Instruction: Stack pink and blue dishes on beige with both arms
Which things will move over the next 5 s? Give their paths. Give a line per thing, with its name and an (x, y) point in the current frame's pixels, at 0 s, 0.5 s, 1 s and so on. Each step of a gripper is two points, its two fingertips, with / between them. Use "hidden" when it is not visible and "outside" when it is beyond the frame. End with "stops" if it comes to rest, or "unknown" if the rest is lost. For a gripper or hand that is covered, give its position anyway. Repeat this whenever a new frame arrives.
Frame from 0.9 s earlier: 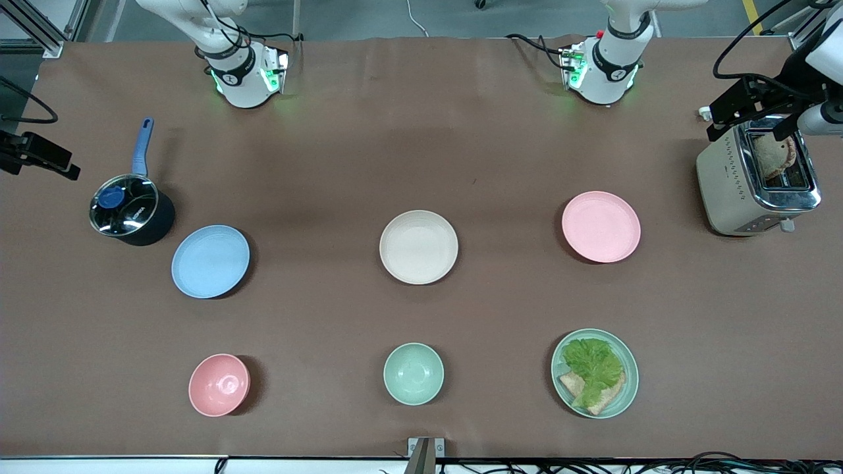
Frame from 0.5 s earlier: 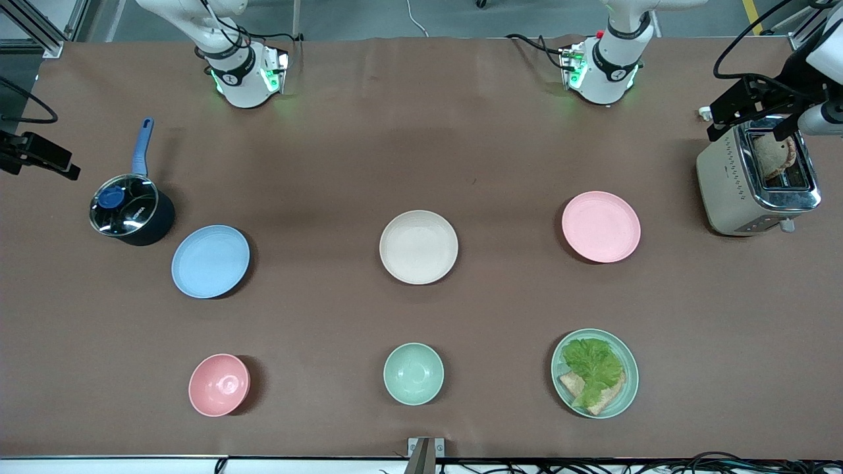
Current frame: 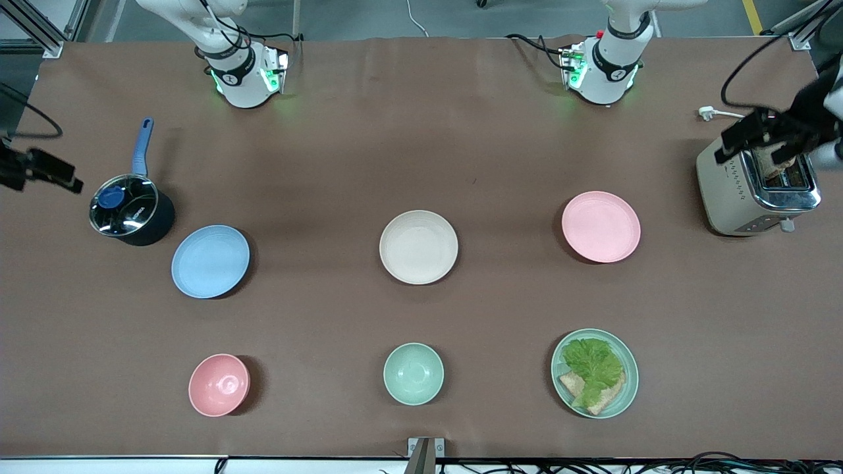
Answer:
blue plate: (211, 261) (211, 261) (211, 261) (211, 261) (214, 261) (194, 255) (193, 257) (240, 257) (295, 252) (347, 245) (399, 238)
pink plate: (601, 226) (601, 226) (601, 226) (601, 226) (600, 230) (549, 228) (471, 234) (433, 244) (424, 247) stops
robot's left gripper: (718, 159)/(770, 160) (668, 222)/(707, 229) (624, 246)/(653, 258) (622, 240)/(640, 249) (633, 244)/(635, 245) (592, 240)/(594, 241) (501, 237)/(502, 237) (465, 242)/(467, 242) (447, 247)/(458, 246) (487, 251)/(523, 253) (580, 243)/(623, 244)
robot's right gripper: (25, 185)/(79, 188) (92, 251)/(131, 251) (140, 262)/(171, 257) (165, 264)/(188, 259) (181, 262)/(189, 260) (161, 258)/(163, 257) (141, 253)/(143, 253) (199, 249)/(200, 249) (253, 239)/(255, 239) (329, 225)/(330, 225) (377, 224)/(378, 224)

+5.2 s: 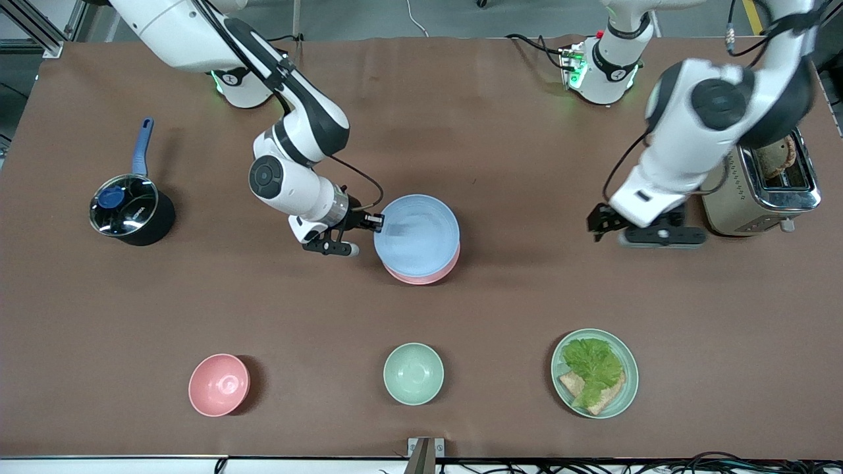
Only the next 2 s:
robot's left gripper: (599, 237)/(645, 238) (679, 184)/(735, 186) (715, 144)/(777, 145) (735, 155)/(794, 154) (731, 151)/(790, 152)
robot's right gripper: (378, 228)/(379, 228) (382, 232)/(384, 233) (372, 233)/(389, 235) (262, 222)/(302, 227) (89, 195)/(136, 205)

